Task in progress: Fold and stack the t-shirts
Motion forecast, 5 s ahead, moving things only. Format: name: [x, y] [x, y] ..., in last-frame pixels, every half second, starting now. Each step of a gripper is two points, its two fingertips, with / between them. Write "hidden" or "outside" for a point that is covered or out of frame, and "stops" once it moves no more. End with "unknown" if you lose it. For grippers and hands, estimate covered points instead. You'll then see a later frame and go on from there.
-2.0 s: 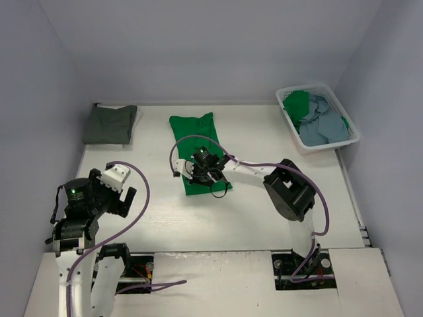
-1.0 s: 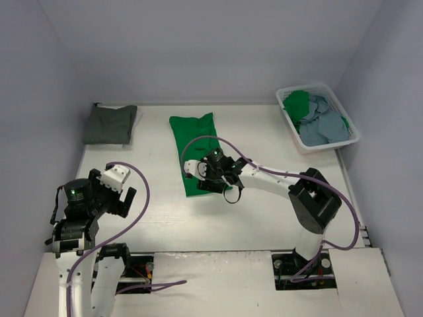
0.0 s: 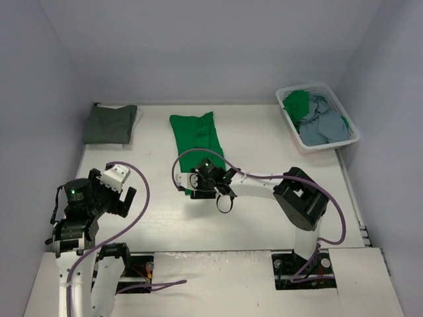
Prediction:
green t-shirt: [200, 154] [201, 155] [206, 165] [207, 170] [207, 169] [208, 169] [210, 168] [213, 166] [213, 162] [212, 159] [210, 158]
robot's left gripper: [111, 187]/[131, 197] [111, 187]/[131, 197] [112, 184]/[133, 194] [137, 141]/[152, 146] [191, 153]/[191, 153] [193, 163]/[193, 163] [204, 171]/[204, 171] [205, 173]/[205, 173] [195, 163]/[195, 163] [195, 164]/[195, 164] [190, 164]/[190, 164]
robot's right gripper: [205, 191]/[205, 179] [203, 186]/[203, 186] [211, 196]/[211, 195] [213, 201]/[213, 200] [215, 203]/[215, 202] [214, 199]/[214, 199] [214, 192]/[214, 191] [215, 188]/[215, 188] [216, 185]/[216, 185] [213, 175]/[213, 174] [212, 174]/[212, 174]

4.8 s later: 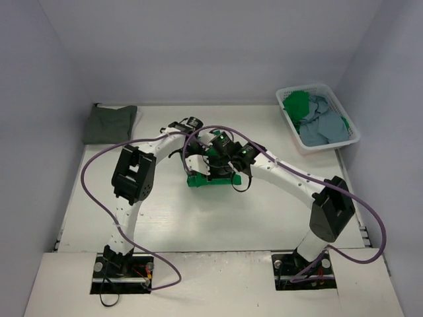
green t-shirt: [211, 159] [208, 157] [204, 152] [202, 148] [203, 150] [205, 154] [209, 162] [210, 171] [212, 176] stops
robot's left gripper: [194, 169]/[194, 169] [183, 147]/[185, 149] [171, 134]/[174, 136] [179, 140]/[180, 141] [180, 129]/[181, 129] [190, 137]/[190, 137] [200, 149]/[200, 149] [200, 164]/[200, 164] [202, 176]/[202, 176] [199, 177]/[200, 178] [192, 149]/[194, 151]
robot's right gripper: [213, 174]/[213, 173] [211, 171]/[211, 171] [206, 158]/[206, 157] [203, 153]/[203, 152] [206, 159]/[206, 158] [207, 160]/[207, 160] stops

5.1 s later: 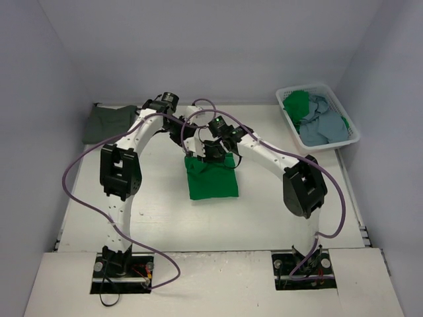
green t-shirt: [211, 176] [210, 171] stops
robot's left gripper: [189, 148]/[192, 150] [183, 153]/[184, 155] [183, 158]/[184, 159] [186, 154]/[187, 155] [193, 153]/[194, 153] [192, 149]/[192, 149] [193, 150]/[193, 150] [196, 154]/[196, 154] [198, 150]/[198, 150] [202, 156]/[202, 156] [197, 153]/[197, 153]
robot's right gripper: [208, 161]/[208, 160] [206, 157]/[206, 157] [208, 155]/[208, 153] [209, 149]/[210, 143] [221, 144]/[221, 144] [235, 131]/[235, 131] [228, 147]/[228, 147] [223, 151]/[223, 151] [224, 157]/[224, 157] [226, 161]/[226, 161] [227, 162]/[227, 162]

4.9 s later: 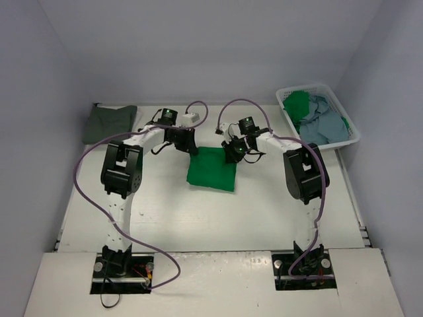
green t-shirt: [212, 169] [212, 169] [212, 169] [212, 170] [212, 170] [212, 171] [212, 171] [212, 172] [213, 172] [215, 173] [222, 177]
robot's left gripper: [198, 154]/[198, 154] [184, 127]/[184, 127] [197, 171]/[197, 171] [200, 187]/[200, 187] [198, 181]/[198, 181] [185, 155]/[187, 156] [184, 167]/[191, 168] [186, 171]/[195, 171] [194, 172]/[202, 171] [203, 175]/[209, 173] [209, 180]/[209, 180]
robot's right gripper: [227, 162]/[227, 162] [227, 150]/[227, 150] [214, 168]/[214, 168] [218, 181]/[218, 181] [219, 181]/[219, 181] [220, 176]/[220, 176] [213, 168]/[213, 168] [209, 177]/[209, 177] stops

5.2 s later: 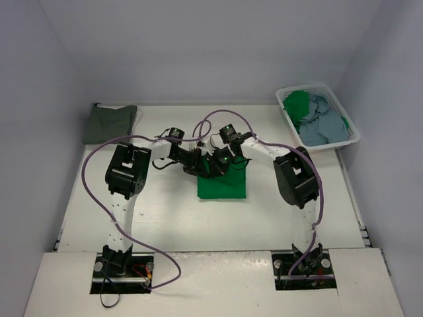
green t-shirt: [222, 177] [203, 166] [183, 159] [164, 156] [148, 143] [135, 131] [128, 128] [118, 126] [112, 126] [110, 125] [107, 124]
robot's left gripper: [208, 179]/[208, 179] [186, 166]/[186, 166] [172, 154]/[172, 154] [151, 151]/[151, 151] [138, 133]/[138, 133] [126, 124]/[126, 124] [122, 116]/[122, 116] [104, 116]/[104, 116] [103, 115]/[103, 115] [92, 118]/[93, 118] [81, 110]/[95, 119]
robot's right gripper: [210, 177]/[210, 177] [218, 163]/[218, 163] [224, 157]/[224, 157] [223, 156]/[223, 156] [223, 156]/[223, 156] [223, 157]/[223, 157] [223, 158]/[223, 158] [222, 158]/[222, 158] stops

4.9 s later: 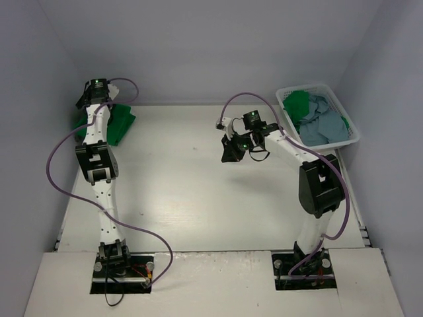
robot's left gripper: [81, 110]/[95, 119] [79, 108]/[93, 116] [84, 103]/[93, 106] [106, 115]/[106, 115] [101, 116]/[101, 116] [95, 114]/[95, 114] [87, 107]/[87, 107] [91, 119]/[91, 119] [91, 117]/[91, 117] [102, 99]/[102, 99] [132, 113]/[132, 113]
robot's right gripper: [222, 161]/[222, 161] [222, 161]/[222, 161] [221, 163]/[221, 163] [219, 165]/[219, 165] [219, 168]/[219, 168] [219, 169]/[219, 169] [218, 171]/[218, 171] [218, 173]/[218, 173] [218, 174]/[218, 174] [218, 173]/[218, 173] [228, 156]/[228, 155]

